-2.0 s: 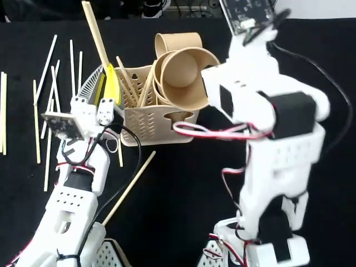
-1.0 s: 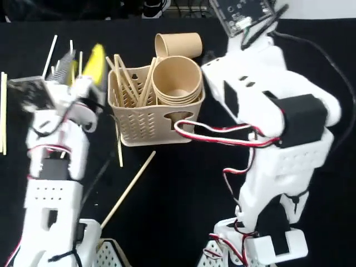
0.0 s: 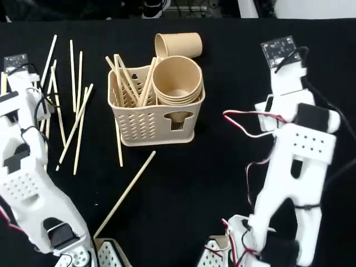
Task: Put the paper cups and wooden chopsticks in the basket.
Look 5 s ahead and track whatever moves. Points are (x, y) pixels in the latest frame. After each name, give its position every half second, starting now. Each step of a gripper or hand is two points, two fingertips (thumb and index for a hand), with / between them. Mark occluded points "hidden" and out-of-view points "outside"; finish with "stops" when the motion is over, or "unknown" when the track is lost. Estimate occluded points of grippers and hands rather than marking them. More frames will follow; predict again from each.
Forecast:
beige plastic basket: (156, 106) (156, 106) (156, 106) (156, 106) (156, 106) (156, 106) (155, 106) (154, 106) (152, 106) (140, 105) (114, 103)
brown paper cup: (177, 78) (177, 78) (177, 78) (177, 78) (177, 78) (177, 78) (176, 78) (174, 78) (172, 78) (158, 74) (128, 68)
stack of paper cups: (177, 85) (177, 85) (177, 85) (177, 85) (177, 85) (177, 85) (176, 84) (175, 84) (173, 84) (160, 81) (130, 75)
wooden chopstick: (127, 92) (127, 92) (127, 92) (127, 92) (127, 92) (127, 92) (126, 93) (124, 93) (122, 94) (111, 93) (86, 89)
wooden chopstick: (48, 99) (42, 95) (38, 81) (27, 53) (51, 46) (83, 44) (107, 49) (116, 65) (125, 80) (121, 88) (97, 87)
wooden chopstick: (47, 145) (46, 136) (43, 142) (52, 125) (59, 120) (65, 118) (70, 116) (71, 114) (73, 112) stops
wooden chopstick: (45, 70) (42, 72) (41, 79) (46, 79) stops
wooden chopstick: (37, 121) (37, 123) (37, 129) stops
wooden chopstick: (117, 125) (117, 125) (117, 125) (117, 125) (117, 125) (117, 125) (117, 125) (116, 125) (114, 125) (109, 125) (99, 124)
left gripper: (32, 96)/(51, 95) (36, 89)/(43, 89) (32, 77)/(38, 76) (24, 52)/(29, 51) (48, 45)/(54, 44) (81, 42)/(87, 41) (99, 48)/(109, 47) (97, 67)/(113, 65) (94, 86)/(116, 83) (85, 94)/(106, 91) (68, 87)/(77, 85)
right gripper: (266, 100)/(285, 92) (260, 106)/(279, 98) (254, 116)/(273, 108) (249, 135)/(265, 128) (244, 142)/(259, 136) (239, 146)/(254, 142) (236, 148)/(250, 145) stops

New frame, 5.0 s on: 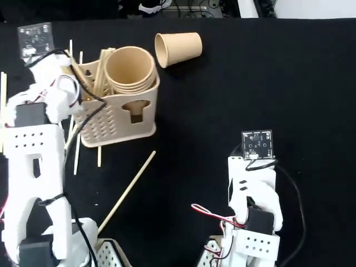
beige plastic basket: (115, 103) (92, 104) (81, 105) (82, 106) (83, 106) (83, 107) (80, 106) (79, 105) (78, 104) (77, 103) (76, 101)
brown paper cup: (130, 68) (105, 72) (94, 75) (95, 75) (95, 76) (98, 75) (97, 75) (97, 75) (97, 75) (96, 73) (95, 72)
stack of paper cups: (131, 75) (108, 79) (97, 81) (97, 81) (98, 82) (100, 81) (99, 81) (100, 81) (100, 80) (98, 79) (97, 77)
wooden chopstick: (88, 89) (64, 91) (54, 92) (54, 93) (54, 94) (54, 94) (54, 94) (53, 93) (54, 91) (53, 90) (51, 88)
wooden chopstick: (98, 86) (75, 91) (65, 93) (65, 93) (63, 93) (68, 93) (67, 93) (67, 92) (67, 91) (66, 89) (65, 87)
wooden chopstick: (100, 124) (90, 124) (86, 124) stops
left gripper: (70, 86)/(78, 85) (52, 91)/(64, 88) (44, 96)/(60, 92) (44, 99)/(62, 96) (42, 99)/(62, 95) (37, 95)/(60, 92) (59, 33)/(103, 33) (110, 27)/(147, 25) (119, 33)/(152, 30) (113, 23)/(146, 20) (106, 13)/(141, 10)
right gripper: (236, 148)/(250, 145) (208, 131)/(228, 122) (186, 112)/(210, 99) (156, 90)/(182, 77) (156, 77)/(179, 70) (166, 92)/(187, 86) (221, 133)/(244, 124) (234, 154)/(256, 148) (234, 158)/(256, 151) stops
hand on the left: outside outside outside outside outside outside outside outside (120, 266)/(138, 261) (92, 266)/(107, 261) (63, 266)/(73, 260)

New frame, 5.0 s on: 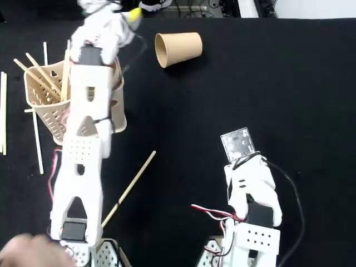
beige plastic basket: (76, 101) (76, 101) (76, 101) (63, 104) (46, 112) (42, 114) stops
brown paper cup: (95, 72) (95, 71) (95, 71) (72, 72) (38, 74) (36, 73) stops
stack of paper cups: (97, 77) (97, 77) (97, 77) (75, 77) (42, 80) (39, 78) stops
wooden chopstick: (51, 88) (51, 88) (51, 88) (37, 94) (18, 110) (14, 117) stops
wooden chopstick: (65, 87) (65, 87) (65, 87) (48, 92) (22, 104) (18, 106) stops
wooden chopstick: (71, 107) (71, 107) (71, 107) (68, 102) (65, 92) (65, 91) (65, 91) (66, 92) (70, 96) stops
wooden chopstick: (37, 131) (37, 131) (37, 131) (33, 132) (23, 135) stops
left gripper: (106, 12)/(140, 9) (53, 30)/(82, 21) (0, 47)/(23, 33) (0, 107)/(22, 92) (0, 124)/(19, 110) (21, 109)/(42, 97) (73, 68)/(115, 67) (115, 68)/(141, 71) (123, 55)/(146, 54) (128, 32)/(140, 27) (127, 33)/(145, 31)
hand on the left: (61, 266)/(71, 260) outside outside outside outside outside outside outside (124, 264)/(119, 250) (113, 266)/(140, 220) (110, 266)/(140, 224)

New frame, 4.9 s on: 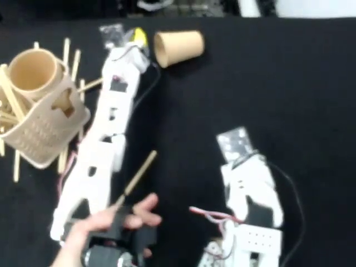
brown paper cup: (179, 48) (180, 48) (179, 48) (177, 53) (177, 53) (176, 53) (178, 54) (190, 59) (211, 66) (232, 74) (240, 77)
left gripper: (127, 32)/(139, 28) (127, 38)/(166, 43) (134, 37)/(171, 39) (122, 11)/(170, 27) (127, 24)/(170, 34) (122, 29)/(162, 36) (118, 37)/(158, 42) (116, 44)/(157, 47) (110, 26)/(152, 28) (105, 7)/(147, 8) (90, 0)/(152, 2)
hand on the left: (111, 266)/(140, 222) (103, 266)/(141, 230) (114, 264)/(158, 246) (106, 266)/(137, 256) (109, 265)/(123, 255) (104, 265)/(108, 253) (104, 265)/(113, 245) (110, 265)/(123, 241) outside outside outside

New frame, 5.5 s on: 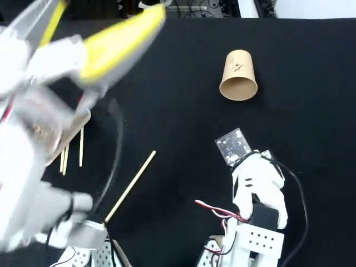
beige plastic basket: (42, 114) (42, 114) (42, 114) (42, 114) (42, 114) (42, 114) (42, 114) (42, 114) (48, 109) stops
brown paper cup: (35, 73) (35, 73) (35, 73) (35, 73) (35, 73) (35, 73) (35, 73) (35, 73) (47, 65) (48, 63) (50, 63)
brown paper cup: (239, 76) (239, 76) (239, 76) (238, 76) (233, 80) (245, 81) (234, 87) (227, 89) (226, 93) stops
stack of paper cups: (38, 78) (38, 78) (38, 78) (38, 78) (38, 78) (38, 78) (38, 78) (38, 78) (50, 72) (51, 70) (53, 70)
wooden chopstick: (14, 117) (14, 117) (14, 117) (14, 117) (14, 117) (14, 117) (14, 117) (14, 117) (22, 111) stops
wooden chopstick: (17, 106) (17, 106) (17, 106) (17, 106) (17, 106) (17, 106) (17, 106) (17, 106) (27, 98) (28, 96) (30, 96)
wooden chopstick: (70, 96) (70, 96) (70, 96) (70, 96) (70, 96) (70, 96) (70, 96) (70, 96) (69, 89) stops
left gripper: (68, 0)/(164, 6) (0, 72)/(72, 61) (8, 81)/(90, 63) (38, 107)/(106, 93) (58, 131)/(116, 120) (36, 155)/(98, 135) (6, 162)/(38, 144) (0, 141)/(4, 125) (0, 136)/(2, 123) (0, 127)/(13, 113) (14, 114)/(25, 106)
right gripper: (240, 155)/(266, 144) (249, 136)/(277, 122) (244, 99)/(266, 86) (243, 79)/(261, 68) (240, 79)/(248, 73) (253, 78)/(260, 73) (241, 81)/(249, 76) (234, 82)/(242, 77) (233, 86)/(241, 80) stops

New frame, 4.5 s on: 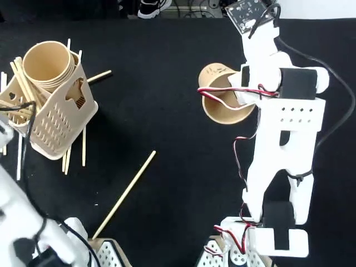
beige plastic basket: (49, 107) (50, 107) (84, 106) (137, 104) (139, 109) stops
brown paper cup: (48, 63) (50, 63) (99, 73) (160, 82) stops
brown paper cup: (226, 94) (226, 94) (226, 94) (238, 84) (225, 76) (182, 88) (176, 107) (169, 101) (172, 85) (170, 77) (162, 76)
stack of paper cups: (51, 70) (53, 70) (100, 78) (159, 87) stops
wooden chopstick: (22, 110) (23, 110) (60, 108) (109, 100) (111, 100) stops
wooden chopstick: (28, 96) (30, 96) (66, 97) (122, 93) (122, 94) (124, 96) stops
left gripper: (0, 127)/(13, 113) (14, 114)/(25, 106) (47, 105)/(56, 101) (95, 96)/(104, 95) (96, 97)/(113, 96) (96, 101)/(128, 101) (83, 92)/(122, 90) (66, 90)/(115, 88) (51, 102)/(94, 89) (47, 110)/(81, 89) (47, 110)/(81, 90)
right gripper: (233, 87)/(240, 81) (233, 87)/(240, 81) (233, 87)/(240, 81) (246, 77)/(253, 71) (235, 72)/(244, 66) (198, 89)/(207, 81) (189, 102)/(197, 95) (180, 95)/(189, 88) (181, 77)/(188, 71) (177, 72)/(185, 66) (159, 76)/(174, 67)

